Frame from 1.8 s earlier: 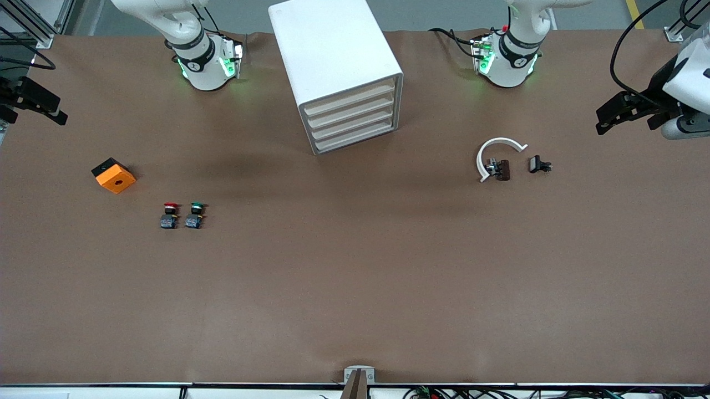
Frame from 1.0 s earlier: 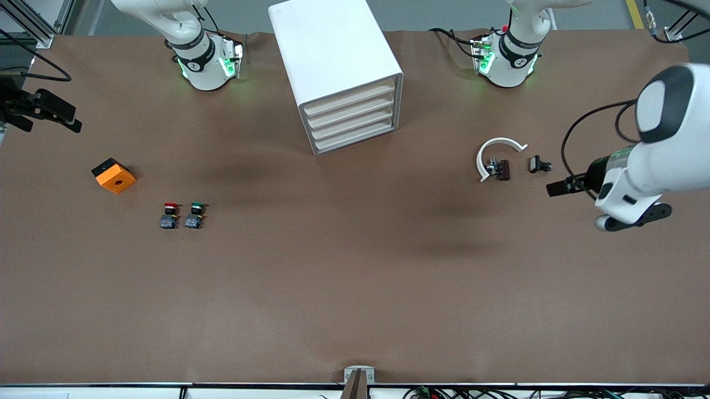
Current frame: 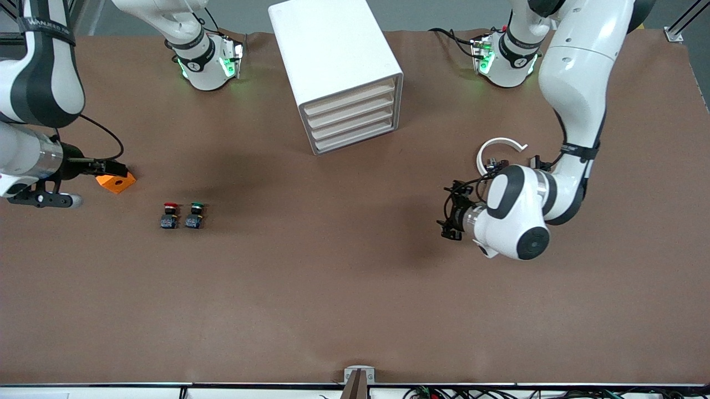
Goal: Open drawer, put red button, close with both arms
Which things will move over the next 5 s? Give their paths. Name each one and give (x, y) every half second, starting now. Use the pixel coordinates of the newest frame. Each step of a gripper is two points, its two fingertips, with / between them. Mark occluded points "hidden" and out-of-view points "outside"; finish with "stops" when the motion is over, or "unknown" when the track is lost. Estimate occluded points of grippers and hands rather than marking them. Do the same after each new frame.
red push button: (169, 216) (169, 216) (169, 216) (169, 216) (169, 216) (169, 216) (166, 213) (158, 204) (161, 191) (224, 160) (287, 129)
white drawer: (339, 80) (339, 80) (339, 80) (339, 80) (339, 80) (339, 80) (340, 83) (343, 90) (346, 98) (352, 110) (358, 121)
robot's left gripper: (440, 220)/(447, 190) (399, 190)/(402, 162) (371, 156)/(371, 132) (368, 137)/(368, 118) (362, 123)/(362, 108) (358, 115)/(358, 103) (355, 109)/(355, 106) (356, 114)/(356, 111) (365, 134)/(364, 132) (376, 157)/(375, 154) (387, 181)/(385, 167)
robot's right gripper: (87, 170)/(123, 172) (110, 177)/(142, 180) (130, 192)/(160, 195) (143, 206)/(171, 210) (148, 216)/(176, 219) (154, 219)/(178, 222) (161, 222)/(173, 224) (158, 219)/(170, 221) (146, 198)/(161, 200) (185, 158)/(200, 165) (271, 118)/(284, 129)

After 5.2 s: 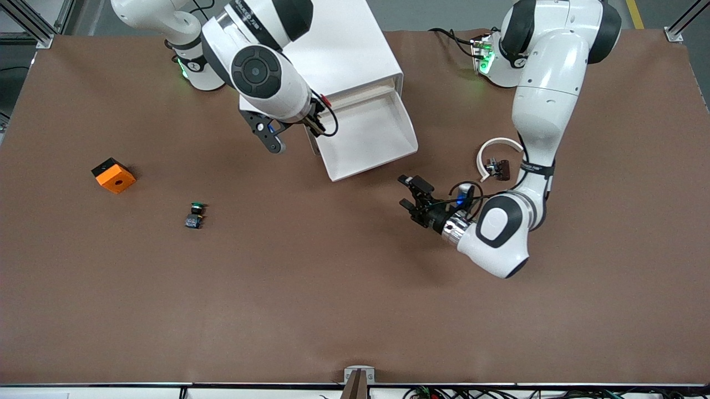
red push button: (318, 113) (346, 128) (361, 134) (365, 136) hidden hidden (366, 134) (363, 126) (356, 112) hidden hidden
white drawer: (361, 126) (361, 126) (361, 126) (361, 126) (361, 126) (361, 126) (361, 126) (357, 117) (347, 100) (341, 83) (339, 80)
robot's left gripper: (401, 200)/(400, 178) (442, 227)/(442, 199) (477, 242)/(485, 209) (471, 238)/(490, 210) (457, 217)/(480, 196) (425, 199)/(450, 183) (404, 181)/(428, 166) (391, 156)/(417, 142) (384, 141)/(409, 129) (371, 125)/(396, 113) (370, 124)/(396, 113)
robot's right gripper: (306, 110)/(315, 123) (334, 125)/(340, 138) (355, 127)/(360, 140) (356, 132)/(361, 145) (357, 129)/(363, 145) (357, 122)/(368, 152) (325, 102)/(340, 135) (238, 96)/(266, 125) (143, 120)/(180, 135) (87, 140)/(126, 147) (71, 145)/(111, 148)

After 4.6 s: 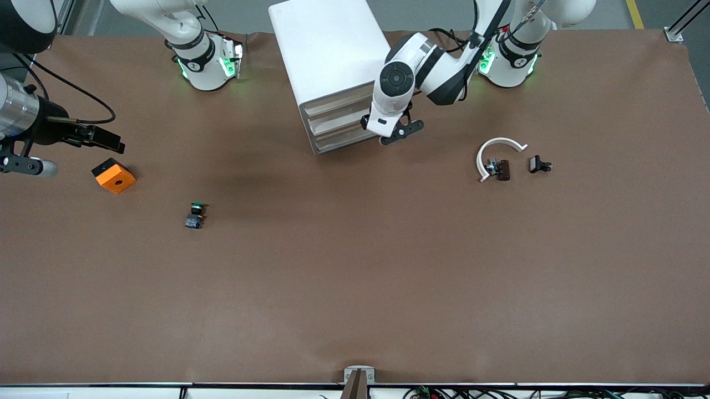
robot's left gripper: (370, 125)/(396, 113) (369, 124)/(395, 114) (357, 126)/(384, 119) (355, 126)/(383, 118) (374, 159)/(401, 146) (450, 214)/(478, 197) (531, 225)/(565, 210) (581, 175)/(622, 167) (579, 133)/(624, 129) (585, 119)/(630, 116) (594, 126)/(639, 122)
robot's right gripper: (83, 142)/(122, 148) (66, 143)/(106, 146) (48, 129)/(90, 130) (30, 110)/(75, 111) (22, 107)/(68, 108) stops

